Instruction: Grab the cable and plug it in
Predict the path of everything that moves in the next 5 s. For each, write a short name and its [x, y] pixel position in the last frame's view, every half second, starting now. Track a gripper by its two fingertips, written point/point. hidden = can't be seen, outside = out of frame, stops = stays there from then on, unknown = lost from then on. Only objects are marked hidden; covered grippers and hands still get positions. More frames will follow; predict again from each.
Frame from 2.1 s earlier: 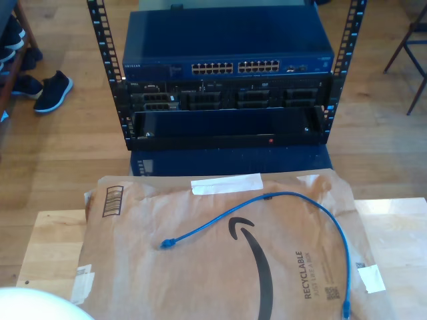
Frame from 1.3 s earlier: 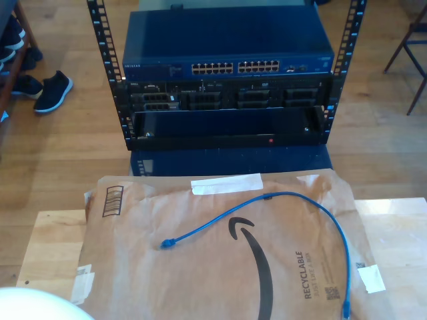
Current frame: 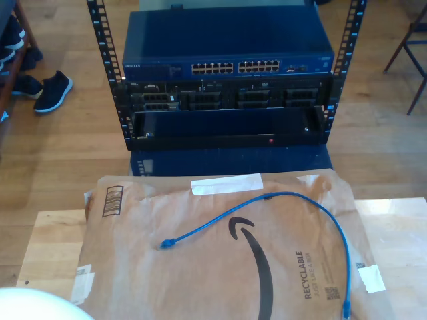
blue ethernet cable: [280, 229] [280, 229] [280, 229] [280, 229] [280, 229] [280, 229] [280, 229] [286, 231] [296, 241] [281, 241] [274, 234]
robot's left gripper: outside outside outside [64, 313]/[75, 271] [78, 305]/[85, 265] [81, 305]/[88, 265] [85, 305]/[92, 266] [85, 305]/[92, 266] [144, 243]/[146, 207] [169, 205]/[172, 169] [175, 194]/[181, 160]
robot's right gripper: outside outside outside [293, 214]/[316, 249] [210, 210]/[224, 246] [188, 228]/[206, 259] [188, 225]/[204, 254] [196, 229]/[197, 233] [238, 232]/[239, 235] [218, 213]/[218, 216] [215, 201]/[216, 204]

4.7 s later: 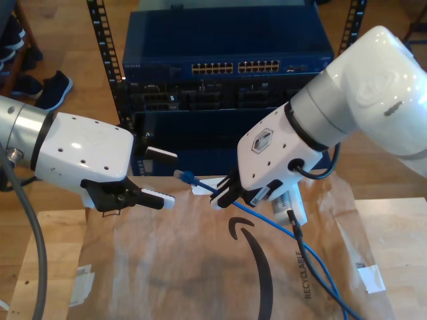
blue ethernet cable: [277, 233] [272, 235] [272, 234] [272, 233] [270, 233] [261, 233] [252, 232] [244, 209] [228, 203] stops
robot's left gripper: [168, 199]/[171, 162] [177, 193]/[181, 164] [172, 179]/[174, 161] [173, 178]/[175, 166] [175, 178]/[176, 170] [177, 179]/[178, 175] [159, 175]/[160, 174] [129, 140]/[133, 140] [116, 130]/[120, 130] [108, 129]/[113, 130] [113, 133]/[118, 133]
robot's right gripper: [218, 201]/[218, 204] [215, 202]/[215, 206] [215, 201]/[215, 205] [215, 201]/[215, 204] [215, 200]/[215, 204] [215, 199]/[215, 204] [234, 113]/[236, 164] [201, 73]/[200, 142] [166, 83]/[168, 154] [136, 111]/[145, 177] [136, 110]/[143, 165]

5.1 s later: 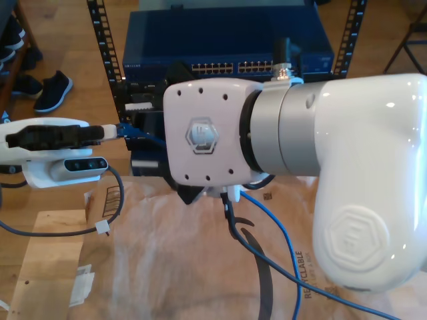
blue ethernet cable: [232, 203] [232, 203] [231, 203] [234, 201] [300, 193] [354, 213] [349, 215] [347, 218] [345, 223] [332, 225] [315, 221]
robot's left gripper: [114, 133]/[119, 134] [114, 133]/[119, 134] [114, 132]/[119, 133] [95, 134]/[123, 136] [45, 147]/[73, 142] outside outside outside outside outside outside
robot's right gripper: [137, 111]/[143, 161] [133, 116]/[136, 149] [132, 123]/[135, 148] [133, 128]/[134, 136] [228, 90]/[227, 97] [310, 108]/[309, 113] [291, 122]/[291, 126] [287, 121]/[288, 125] [292, 125]/[293, 129] [275, 130]/[276, 134] [254, 117]/[254, 121]

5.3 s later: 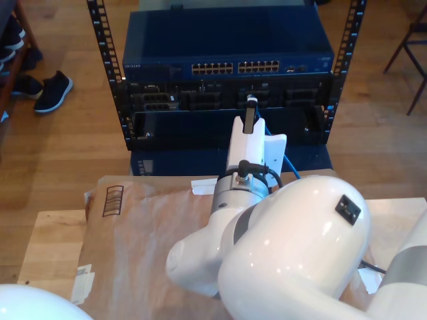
blue ethernet cable: [310, 217] [309, 215] [308, 214] [308, 210] [311, 203] [315, 201] [317, 217] [303, 218] [301, 206] [297, 198] [296, 192]
robot's right gripper: [251, 106]/[251, 110] [254, 103]/[254, 107] [249, 95]/[250, 99] [239, 109]/[240, 114] [246, 96]/[246, 101] [261, 84]/[261, 89] [282, 98]/[282, 102] [282, 79]/[281, 83] [279, 80]/[278, 83] [274, 76]/[273, 79] [274, 73]/[273, 76]

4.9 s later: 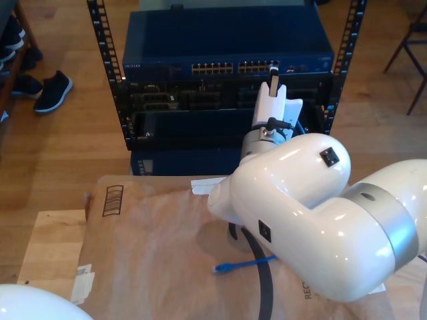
blue ethernet cable: [296, 192] [296, 191] [298, 188] [299, 185] stops
robot's right gripper: [274, 73]/[273, 77] [275, 74]/[274, 77] [277, 73]/[276, 77] stops

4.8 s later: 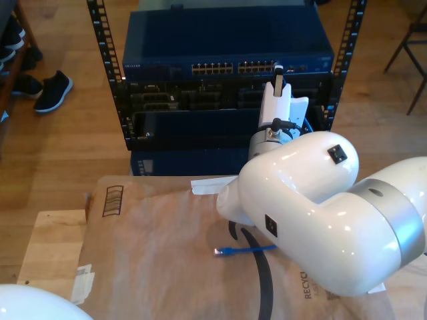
robot's right gripper: [279, 72]/[278, 75] [279, 72]/[278, 76] [279, 72]/[278, 75] [278, 72]/[278, 76] [277, 71]/[277, 74] [279, 71]/[278, 74] [278, 70]/[278, 73] [274, 68]/[273, 71] [273, 63]/[272, 72] [290, 98]/[289, 115] [327, 117]/[335, 146]

